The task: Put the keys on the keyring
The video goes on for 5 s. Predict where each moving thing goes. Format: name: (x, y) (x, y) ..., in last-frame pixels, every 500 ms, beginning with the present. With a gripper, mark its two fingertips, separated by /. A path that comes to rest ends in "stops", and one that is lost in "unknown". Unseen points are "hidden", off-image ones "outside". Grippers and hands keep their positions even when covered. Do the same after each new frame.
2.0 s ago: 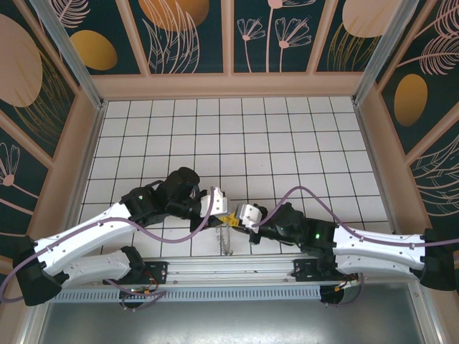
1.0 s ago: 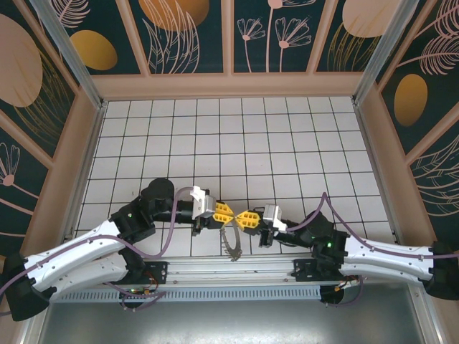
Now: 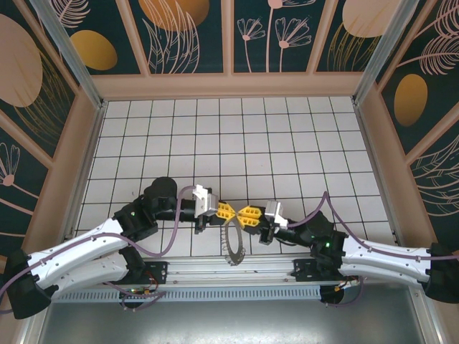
large metal keyring disc: (233, 240) (227, 226) (222, 217) stops
robot's left gripper: (235, 214)/(235, 214) (229, 212)/(229, 212) (219, 208)/(219, 208) stops
robot's right gripper: (237, 217)/(239, 213) (247, 207)/(258, 194) (258, 202)/(273, 199) (250, 205)/(263, 201) (248, 209)/(260, 205) (247, 209)/(255, 205) (249, 207)/(253, 205) (249, 208)/(255, 206) (248, 210)/(255, 207) stops

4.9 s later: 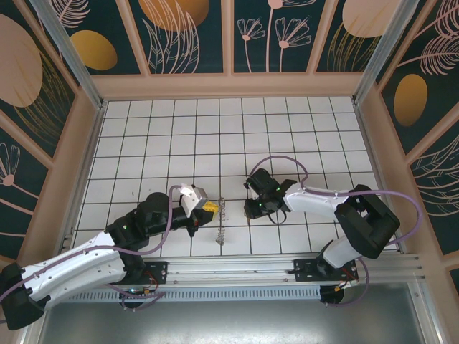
small silver key: (248, 217) (247, 218) (247, 218) (247, 217) (248, 213) (249, 209) stops
robot's right gripper: (249, 212)/(254, 210) (249, 210)/(252, 209) (248, 212)/(252, 211) (248, 213)/(251, 212) (248, 206)/(250, 205) (240, 198)/(247, 196) (242, 197)/(248, 194) (244, 202)/(251, 200) (243, 201)/(248, 200) stops

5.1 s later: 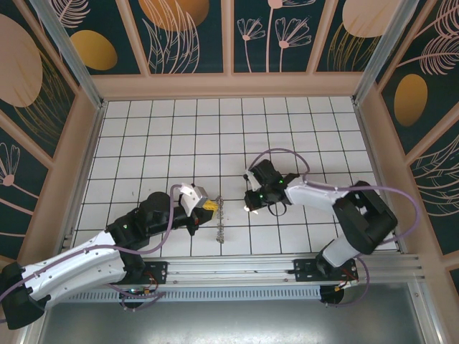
small silver key: (250, 210) (243, 212) (237, 215) (235, 218) stops
robot's right gripper: (248, 202)/(248, 202) (237, 198)/(238, 198) (233, 211)/(234, 210) stops

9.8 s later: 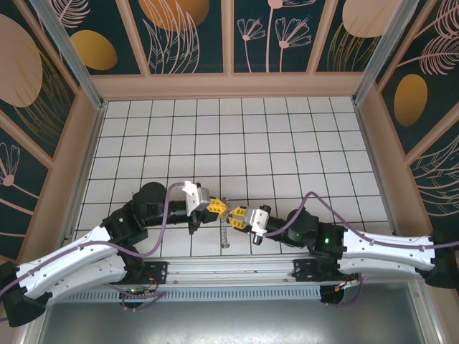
large metal keyring disc: (224, 223) (224, 220) (224, 222) (224, 224) (226, 225) (226, 223) (225, 222) (225, 220) (225, 221) (226, 219) (235, 231)
robot's left gripper: (226, 208)/(226, 208) (226, 206)/(226, 206) (225, 209)/(225, 209) (226, 210)/(226, 210) (227, 212)/(227, 212) (226, 212)/(226, 212) (227, 211)/(227, 211) (227, 211)/(227, 211) (227, 211)/(227, 211) (227, 210)/(227, 210) (217, 197)/(221, 206)
robot's right gripper: (230, 218)/(231, 213) (240, 213)/(241, 210) (233, 218)/(234, 215) (233, 215)/(234, 213) (230, 217)/(231, 214) (229, 216)/(230, 213) (228, 214)/(229, 210) (228, 213)/(229, 210) (229, 213)/(229, 212) (230, 211)/(230, 210) (232, 202)/(232, 202)

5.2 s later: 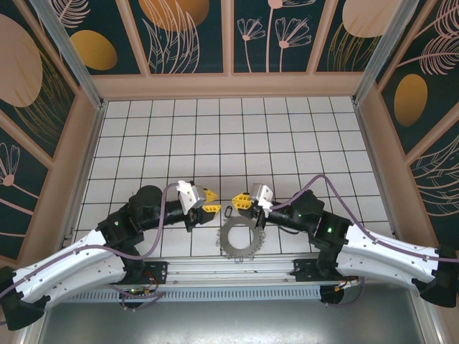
large metal keyring disc: (240, 237) (243, 238) (245, 238) (245, 238) (245, 238) (245, 238) (245, 238) (241, 233) (236, 228) (231, 222) (236, 226)
robot's left gripper: (218, 198)/(221, 206) (214, 193)/(219, 201) (211, 199)/(216, 205) (205, 199)/(210, 204) (203, 198)/(209, 204) (203, 198)/(209, 203) (203, 198)/(209, 204) (203, 198)/(209, 204) (204, 198)/(210, 204) (209, 196)/(214, 202) (218, 201)/(221, 210)
robot's right gripper: (233, 201)/(233, 201) (240, 193)/(246, 186) (238, 205)/(243, 201) (229, 210)/(233, 208) (230, 218)/(234, 216) (231, 219)/(235, 217) (233, 219)/(235, 218) (234, 216)/(234, 216) (234, 211)/(234, 210) (234, 212)/(234, 212) (233, 218)/(234, 218)

